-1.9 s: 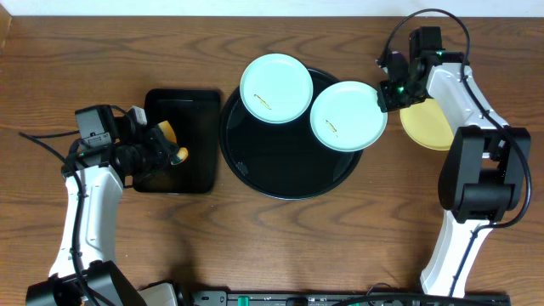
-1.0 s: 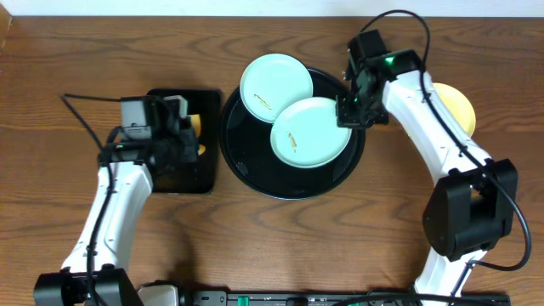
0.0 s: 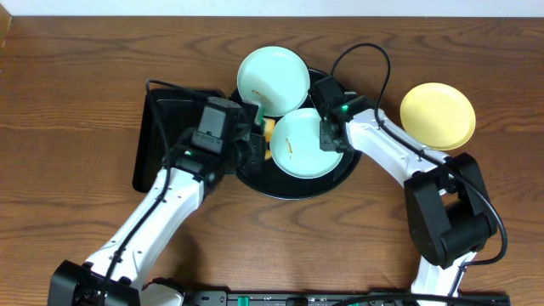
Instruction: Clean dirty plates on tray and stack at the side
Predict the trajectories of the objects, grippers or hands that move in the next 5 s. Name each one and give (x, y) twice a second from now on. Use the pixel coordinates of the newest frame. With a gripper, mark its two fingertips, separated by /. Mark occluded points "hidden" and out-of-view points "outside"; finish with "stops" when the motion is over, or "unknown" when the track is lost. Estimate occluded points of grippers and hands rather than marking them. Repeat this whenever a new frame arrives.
yellow and green sponge: (264, 139) (296, 144) (292, 148) (292, 148) (291, 149) (287, 147) (287, 147) (288, 145) (287, 143) (288, 139) (288, 125)
robot's left gripper: (265, 144)/(267, 145) (293, 152)/(295, 152) (289, 155)/(291, 155) (289, 154)/(291, 154) (288, 155)/(290, 156) (284, 153)/(286, 154) (284, 153)/(286, 154) (284, 149)/(286, 150) (282, 144)/(283, 145) (283, 136)/(285, 136) (286, 126)/(288, 127)

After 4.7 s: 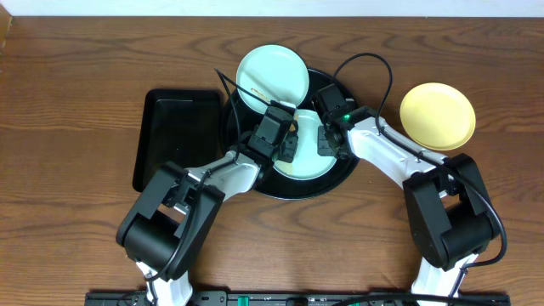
mint green plate: (303, 144) (303, 144) (303, 144) (308, 131) (312, 114) (315, 106) (316, 101) (309, 98) (307, 106) (319, 129) (322, 137)
yellow and green sponge: (288, 138) (287, 116) (286, 95) (219, 119) (171, 143) (176, 148) (186, 148) (187, 147) (187, 145) (189, 141) (191, 137)
robot's left gripper: (284, 133)/(286, 134) (287, 123)/(289, 123) (281, 95)/(283, 95) (208, 137)/(210, 136) (167, 156)/(170, 154) (178, 155)/(179, 154) (188, 153)/(190, 153) (187, 153)/(189, 153) (188, 150)/(189, 150) (190, 145)/(192, 145) (193, 144)/(195, 144)
robot's right gripper: (338, 145)/(338, 145) (338, 145)/(338, 145) (338, 145)/(338, 145) (339, 135)/(339, 135) (344, 97)/(344, 97) (341, 91)/(341, 91) (334, 95)/(334, 95) (324, 81)/(324, 81) (316, 87)/(316, 87) (343, 96)/(343, 96) (344, 101)/(358, 93)

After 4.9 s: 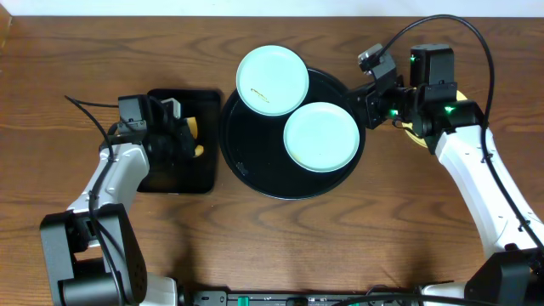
mint green plate: (321, 137) (322, 137) (324, 137) (324, 137) (324, 137) (324, 137) (317, 139) (308, 142) (306, 143) (306, 137) (312, 120)
robot's right gripper: (345, 97)/(350, 94) (340, 116)/(358, 108) (339, 128)/(352, 123) (327, 130)/(338, 127) (344, 116)/(356, 112) (347, 119)/(358, 114) (343, 131)/(350, 128) (332, 131)/(346, 128) (332, 130)/(335, 129) (338, 113)/(338, 113) (340, 95)/(340, 95)

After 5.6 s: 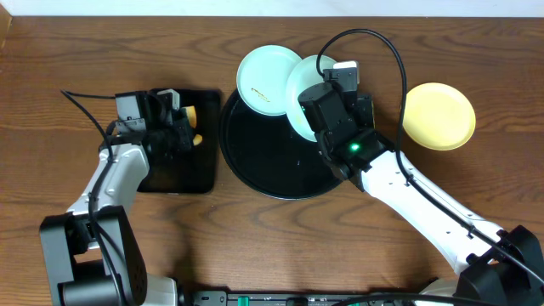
mint green plate: (319, 99) (307, 102) (301, 103) (297, 104) (296, 102) (296, 100) (296, 100) (298, 101) (301, 98) (307, 94) (312, 92)
yellow and green sponge: (190, 126) (210, 109) (240, 108) (271, 111) (281, 109) (276, 100) (289, 108) (296, 117) (275, 108) (274, 104) (298, 110)
robot's left gripper: (191, 131)/(193, 131) (213, 111)/(215, 110) (278, 116)/(279, 116) (294, 119)/(296, 119) (281, 113)/(283, 113) (266, 90)/(269, 90) (282, 101)/(284, 101) (302, 125)/(304, 125) (275, 108)/(277, 109) (257, 98)/(259, 98) (306, 117)/(307, 117)
robot's right gripper: (352, 92)/(352, 92) (341, 96)/(341, 96) (336, 99)/(336, 99) (331, 101)/(331, 101) (330, 99)/(330, 99) (331, 99)/(331, 99) (335, 97)/(335, 97) (335, 97)/(335, 97) (337, 97)/(337, 97) (348, 86)/(348, 86) (349, 86)/(349, 86)

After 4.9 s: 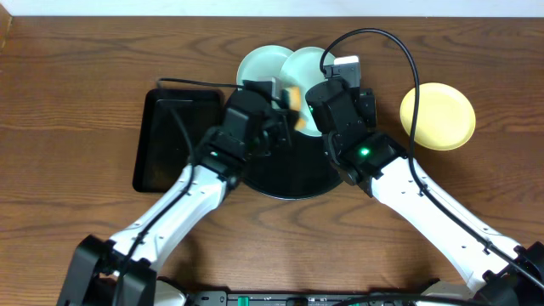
mint green plate: (312, 92) (310, 92) (303, 94) (297, 95) (301, 111) (312, 137) (312, 137) (311, 128) (309, 113) (307, 98) (312, 94)
yellow and green sponge: (293, 108) (309, 114) hidden hidden (297, 110) (291, 111) (282, 124) hidden hidden hidden hidden
robot's left gripper: (297, 114)/(299, 114) (317, 117)/(319, 117) (316, 118)/(317, 118) (311, 117)/(312, 117) (303, 115)/(305, 115) (288, 115)/(290, 115) (281, 129)/(283, 129) (282, 132)/(284, 132) (282, 131)/(284, 131) (296, 123)/(297, 123) (317, 123)/(319, 123)
robot's right gripper: (349, 86)/(349, 86) (345, 88)/(345, 88) (339, 90)/(339, 90) (332, 93)/(332, 93) (328, 93)/(328, 93) (327, 101)/(334, 99) (338, 112)/(361, 107) (330, 123)/(340, 120) (346, 96)/(346, 96) (341, 85)/(341, 85) (346, 90)/(346, 90)

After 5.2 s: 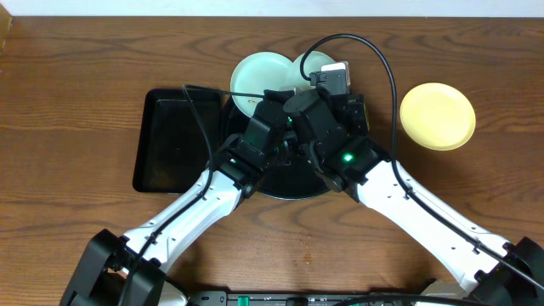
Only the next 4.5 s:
mint green plate: (314, 94) (310, 98) (310, 100) (310, 101) (256, 76) (264, 81) (273, 86) (281, 91) stops
yellow and green sponge: hidden hidden hidden (316, 114) (292, 115) (273, 129) (254, 143) (235, 156) stops
robot's left gripper: (320, 124)/(322, 124) (324, 122)/(326, 122) (326, 123)/(328, 123) (316, 119)/(318, 119) (293, 119)/(294, 119) (264, 120)/(267, 120) (210, 127)/(218, 124) (200, 136)/(227, 127) (197, 138)/(229, 126) (196, 138)/(231, 126)
robot's right gripper: (345, 90)/(345, 90) (345, 94)/(345, 94) (346, 96)/(346, 96) (342, 98)/(342, 98) (337, 98)/(337, 98) (327, 95)/(360, 89) (309, 75)/(332, 68) (307, 77)/(321, 73) (309, 78)/(315, 76) (310, 77)/(315, 75)

